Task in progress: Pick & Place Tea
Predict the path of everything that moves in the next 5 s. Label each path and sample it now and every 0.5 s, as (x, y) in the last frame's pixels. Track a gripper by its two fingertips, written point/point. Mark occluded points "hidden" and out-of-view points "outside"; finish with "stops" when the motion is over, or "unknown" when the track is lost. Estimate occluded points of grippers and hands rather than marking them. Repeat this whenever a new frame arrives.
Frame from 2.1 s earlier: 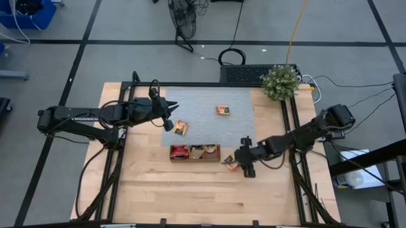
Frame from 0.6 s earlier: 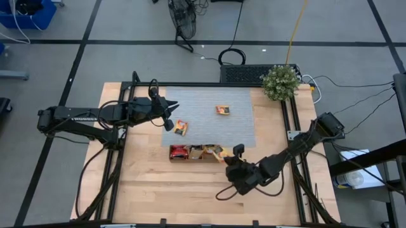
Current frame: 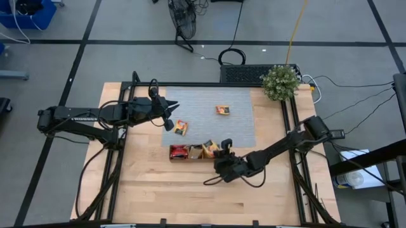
yellow-orange tea packet: (223, 110) (223, 110) (223, 110) hidden hidden hidden (213, 146) (211, 149) (211, 155) hidden hidden
robot's right gripper: (213, 153)/(213, 153) (211, 158)/(211, 153) (213, 134)/(214, 128) (220, 114)/(221, 108) (220, 114)/(220, 108) (219, 109)/(219, 109) (216, 147)/(216, 147) (214, 149)/(214, 148) (211, 155)/(209, 152) (212, 140)/(212, 137) (214, 154)/(214, 154)

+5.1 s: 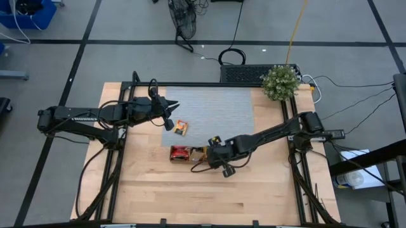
robot's left gripper: (179, 101)/(180, 104) (179, 101)/(180, 104) (179, 101)/(180, 104) (179, 101)/(180, 104) (179, 101)/(180, 104) (179, 101)/(180, 104) (181, 96)/(183, 98) (175, 107)/(176, 109) (172, 115)/(173, 117) (179, 121)/(182, 124) (177, 122)/(182, 129)
robot's right gripper: (214, 158)/(214, 158) (213, 159)/(213, 159) (212, 161)/(212, 161) (209, 159)/(209, 159) (205, 135)/(205, 135) (202, 111)/(202, 111) (209, 106)/(209, 106) stops

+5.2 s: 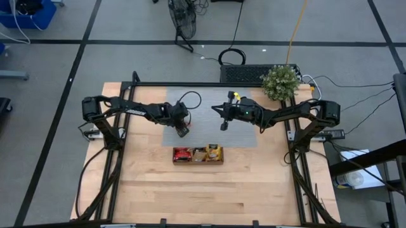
yellow-orange tea packet: (182, 127) (188, 111) (193, 102) (193, 105) (193, 107) (194, 109) (194, 110) (196, 117) (203, 132) (211, 145) (213, 150)
robot's left gripper: (179, 124)/(181, 127) (183, 105)/(183, 105) (193, 98)/(193, 98) (192, 101)/(192, 101) (193, 106)/(193, 106) (191, 106)/(191, 106) (192, 107)/(192, 108) (190, 107)/(192, 110) (177, 99)/(179, 104) stops
robot's right gripper: (211, 107)/(211, 107) (208, 111)/(208, 111) (200, 112)/(200, 106) (197, 112)/(198, 106) (198, 109)/(199, 103) (198, 107)/(199, 101) (195, 109)/(196, 104) (196, 108)/(196, 108) (206, 135)/(206, 135) (215, 145)/(215, 145) (216, 150)/(216, 150)

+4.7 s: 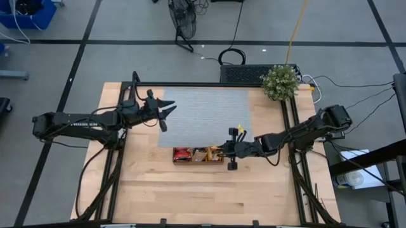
robot's left gripper: (176, 101)/(178, 106) (176, 101)/(177, 105) (176, 101)/(177, 105) (175, 99)/(177, 103) (175, 100)/(177, 104) (161, 115)/(162, 119) (159, 128)/(159, 132) stops
robot's right gripper: (217, 148)/(217, 148) (214, 149)/(214, 149) (217, 149)/(217, 149) (217, 150)/(217, 150) (219, 150)/(219, 144) (251, 137)/(251, 130) (257, 140)/(257, 133) (255, 142)/(254, 135) stops

